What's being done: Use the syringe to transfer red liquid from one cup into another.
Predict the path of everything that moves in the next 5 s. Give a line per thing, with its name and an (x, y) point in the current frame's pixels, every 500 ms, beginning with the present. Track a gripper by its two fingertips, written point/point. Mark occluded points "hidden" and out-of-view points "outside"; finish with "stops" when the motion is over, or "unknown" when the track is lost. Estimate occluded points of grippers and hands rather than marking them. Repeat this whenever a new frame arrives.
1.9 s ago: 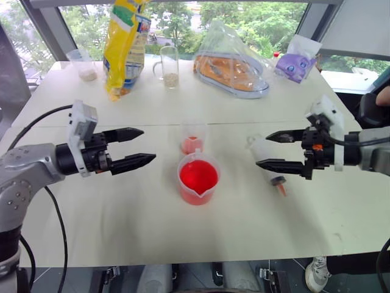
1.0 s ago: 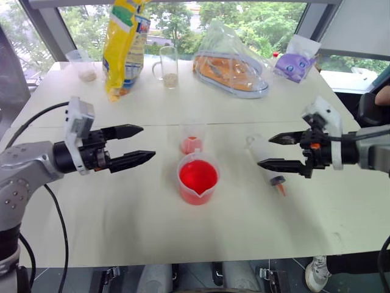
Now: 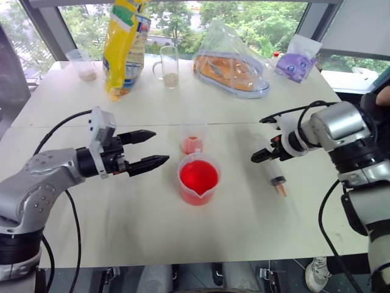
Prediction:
clear plastic syringe: (268, 164) (272, 161) (242, 74) (208, 121) (199, 144) (197, 150) (197, 150) (199, 148) (199, 145) (199, 143) (195, 136)
left gripper: (157, 134)/(170, 157) (156, 133)/(170, 157) (152, 106)/(165, 129) (164, 89)/(174, 115) (181, 92)/(187, 120) (190, 103)/(195, 133) (194, 118)/(197, 134) (197, 120)/(199, 125) (198, 113)/(200, 118) (198, 107)/(200, 112) (190, 100)/(194, 123)
right gripper: (257, 153)/(251, 160) (259, 154)/(257, 158) (238, 64)/(226, 78) (206, 109)/(195, 126) (196, 131)/(186, 150) (194, 138)/(185, 156) (194, 138)/(185, 156) (196, 136)/(186, 154) (197, 134)/(188, 152) (198, 135)/(188, 152) (193, 130)/(183, 148)

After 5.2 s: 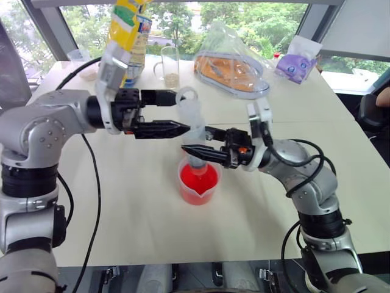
clear plastic syringe: (194, 133) (194, 111) (194, 65) (190, 78) (189, 84) (187, 90) (189, 93) (192, 95) stops
left gripper: (186, 97)/(191, 128) (159, 96)/(166, 121) (144, 93)/(155, 117) (158, 77)/(168, 95) (176, 59)/(182, 69) (190, 47)/(193, 51) (189, 53)/(196, 60) (188, 60)/(199, 69) (186, 61)/(205, 76) (163, 87)/(177, 107) (140, 114)/(149, 139)
right gripper: (191, 128)/(181, 146) (193, 107)/(182, 124) (193, 60)/(182, 71) (188, 73)/(178, 85) (187, 79)/(177, 90) (185, 84)/(175, 95) (188, 84)/(178, 95) (190, 84)/(181, 95) (191, 82)/(181, 93) stops

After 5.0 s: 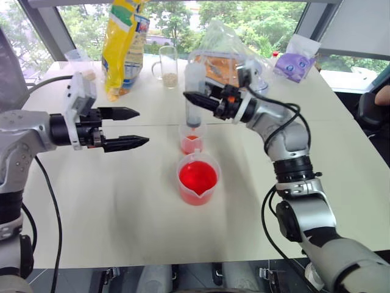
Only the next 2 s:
clear plastic syringe: (194, 95) (231, 110) (263, 142) (269, 159) (269, 159)
left gripper: (140, 114)/(149, 139) (148, 122)/(152, 153) (156, 131)/(155, 167) (160, 132)/(157, 168) (160, 136)/(157, 171)
right gripper: (193, 82)/(183, 93) (227, 98)/(218, 107) (256, 132)/(250, 138) (258, 146)/(254, 152) (261, 137)/(257, 143)

